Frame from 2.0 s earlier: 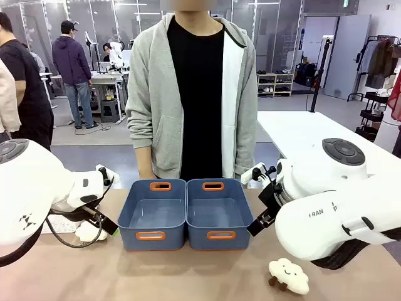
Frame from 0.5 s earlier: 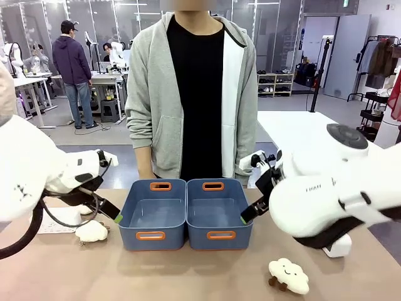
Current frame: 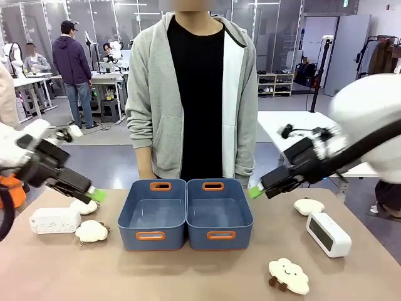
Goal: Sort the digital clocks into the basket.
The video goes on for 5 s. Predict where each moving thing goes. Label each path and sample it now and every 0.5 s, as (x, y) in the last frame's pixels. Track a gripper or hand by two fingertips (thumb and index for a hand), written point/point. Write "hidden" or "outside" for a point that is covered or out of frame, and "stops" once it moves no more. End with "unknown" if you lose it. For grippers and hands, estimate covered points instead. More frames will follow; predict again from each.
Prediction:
white cloud plush keychain: (85, 206) (85, 206) (85, 206) (85, 206) (85, 206) (100, 201) (115, 184) (158, 185) (160, 216) stops
hand on the left: (157, 187)/(152, 196) (157, 186)/(152, 196) (156, 184)/(151, 194) (131, 173)/(129, 186) (112, 187)/(97, 198) (115, 201)/(100, 203) (123, 187)/(115, 192) (168, 182)/(161, 190) (170, 212)/(165, 226) (168, 197)/(162, 209) (162, 188)/(155, 199)
robot's left gripper: (105, 203)/(92, 202) (24, 173)/(34, 188) outside outside outside outside outside outside stops
robot's right gripper: (266, 197)/(250, 197) (314, 186)/(314, 167) (391, 182)/(399, 157) outside outside outside outside outside outside outside outside

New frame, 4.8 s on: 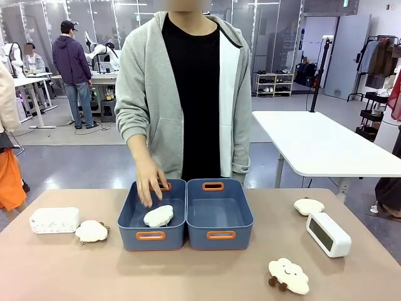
white digital clock: (329, 235) (329, 235) (329, 235) (329, 235) (329, 235) (329, 235) (329, 234) (332, 230) (345, 219) (358, 207) (382, 195)
hand on the left: (167, 187)/(160, 199) (153, 189)/(147, 199) (139, 191)/(134, 200) (133, 191)/(128, 200) (137, 190)/(133, 199) (154, 186)/(149, 195) (164, 185)/(159, 194) (171, 185)/(166, 194) stops
hand on the right: (235, 193)/(238, 201) (233, 186)/(237, 193) (231, 179)/(235, 186) (231, 180)/(235, 187) (227, 185)/(230, 193) (230, 191)/(233, 200) (240, 194)/(243, 203) (249, 195)/(252, 203) (255, 193)/(258, 202) (260, 191)/(264, 200) (260, 190)/(264, 200)
robot's right gripper: outside (387, 197)/(367, 186) (355, 215)/(331, 213) (354, 215)/(330, 213) (342, 222)/(318, 222) (337, 230)/(312, 230) (330, 239)/(322, 239) (332, 232)/(318, 232) (333, 203)/(321, 200) (339, 211)/(328, 208) (385, 202)/(376, 196)

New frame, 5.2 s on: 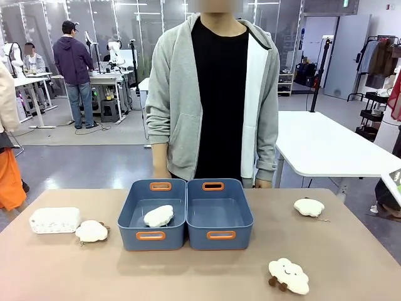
white digital clock: (399, 189) (327, 179) (344, 168) (384, 158) (399, 161) (377, 172) (274, 173) (234, 181) (226, 195) (224, 208) (224, 215)
white cloud plush keychain: (309, 207) (309, 207) (257, 198) (192, 187) (161, 191) (155, 203) stops
hand on the left: (171, 184)/(167, 193) (169, 183)/(165, 193) (166, 182)/(162, 192) (163, 182)/(158, 191) (157, 183)/(153, 193) (153, 186)/(150, 196) (158, 191)/(155, 200) (162, 187)/(158, 196) (179, 179)/(175, 187) (177, 178)/(173, 187) (150, 181)/(145, 190)
hand on the right: (256, 191)/(260, 200) (287, 200)/(299, 206) (245, 192)/(252, 199) (186, 181)/(184, 190) (168, 167)/(165, 177) (185, 160)/(184, 168) (224, 180)/(227, 187) (236, 178)/(239, 185) (260, 179)/(261, 183) (262, 178)/(265, 184) (234, 182)/(237, 190)
robot's right gripper: outside/(400, 192) (327, 181)/(320, 175) (277, 181)/(269, 178) (367, 166)/(368, 164) outside (376, 179)/(380, 176) (270, 176)/(263, 177) (226, 181)/(216, 183) (226, 198)/(216, 200) (225, 208)/(214, 211) (230, 205)/(212, 210)

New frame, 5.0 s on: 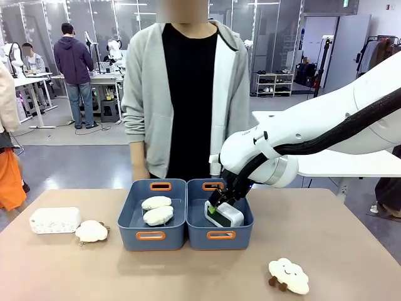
white cloud plush keychain: (92, 231) (92, 231) (92, 231) (92, 231) (95, 229) (101, 222) (108, 215) (120, 211) (136, 209) (153, 206) (159, 205)
hand on the left: (150, 181)/(145, 190) (130, 186)/(126, 194) (140, 183)/(135, 192) (128, 184)/(124, 192) (117, 188)/(112, 196) (117, 200)/(108, 207) (117, 212)/(105, 218) (128, 211)/(115, 217) (146, 202)/(134, 207) (164, 193)/(154, 198) (171, 183)/(163, 190)
hand on the right: (234, 182)/(237, 190) (213, 182)/(216, 191) (224, 182)/(227, 191) (231, 183)/(234, 192) (233, 186)/(236, 194) (233, 187)/(236, 196) (234, 188)/(237, 197) (238, 188)/(241, 197) (245, 187)/(248, 195) (252, 187)/(255, 193) (249, 188)/(253, 195)
robot's right gripper: (230, 205)/(212, 210) (230, 204)/(211, 209) (230, 204)/(211, 209) (228, 196)/(208, 200) (259, 187)/(241, 184) (329, 199)/(322, 183) (361, 219)/(362, 198) stops

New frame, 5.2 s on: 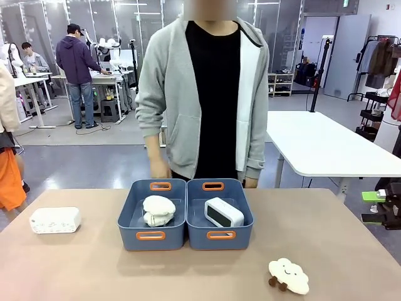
white digital clock: (55, 221) (55, 221) (55, 221) (55, 221) (55, 221) (55, 221) (55, 221) (54, 221) (53, 221) (40, 208) (26, 187)
smiling cloud plush: (289, 276) (289, 276) (289, 276) (289, 276) (286, 266) (282, 250) (257, 241) (218, 237) (179, 232) (164, 231) (164, 231)
hand on the left: (170, 179)/(164, 187) (157, 186)/(153, 194) (159, 185)/(155, 194) (165, 181)/(161, 189) (169, 178)/(165, 185) (170, 176)/(165, 181) (169, 176)/(164, 182) (166, 179)/(161, 185) (163, 181)/(158, 189) (160, 185)/(156, 194) (157, 189)/(154, 198)
hand on the right: (246, 189)/(249, 197) (244, 185)/(244, 189) (239, 185)/(242, 191) (267, 186)/(272, 192) (275, 202)/(283, 208) (271, 228)/(282, 235) (270, 225)/(281, 231) (272, 201)/(280, 206) (273, 178)/(279, 182) (257, 176)/(261, 182) (235, 187)/(238, 195)
robot's left gripper: outside outside outside (9, 212)/(24, 190) (32, 215)/(47, 197) (41, 224)/(55, 207) (49, 230)/(62, 213) (52, 229)/(53, 227) (51, 229)/(54, 225) (41, 221)/(46, 212) (15, 200)/(21, 192)

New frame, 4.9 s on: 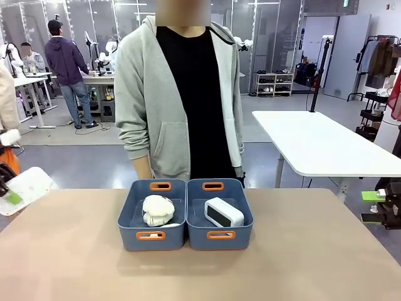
white digital clock: (23, 191) (41, 172) (132, 178) (186, 185) (200, 192) (202, 198) (204, 204) (210, 216) stops
hand on the left: (157, 189)/(154, 198) (159, 188)/(155, 197) (163, 182)/(158, 191) (171, 178)/(165, 187) (170, 179)/(165, 187) (163, 182)/(158, 190) (155, 184)/(150, 193) (155, 185)/(150, 193) (159, 186)/(154, 194) stops
hand on the right: (234, 187)/(237, 194) (236, 189)/(239, 197) (245, 185)/(245, 190) (251, 189)/(253, 196) (250, 193)/(253, 202) (243, 194)/(247, 202) (237, 194)/(241, 203) (238, 195)/(241, 203) (240, 195)/(244, 204) stops
robot's left gripper: (18, 203)/(24, 195) (44, 185)/(49, 176) (138, 190)/(142, 178) (185, 194)/(190, 183) (196, 202)/(202, 191) (204, 207)/(208, 197) (204, 207)/(211, 191) (203, 206)/(210, 188) (198, 198)/(201, 181) (192, 189)/(184, 177) (173, 144)/(158, 149)

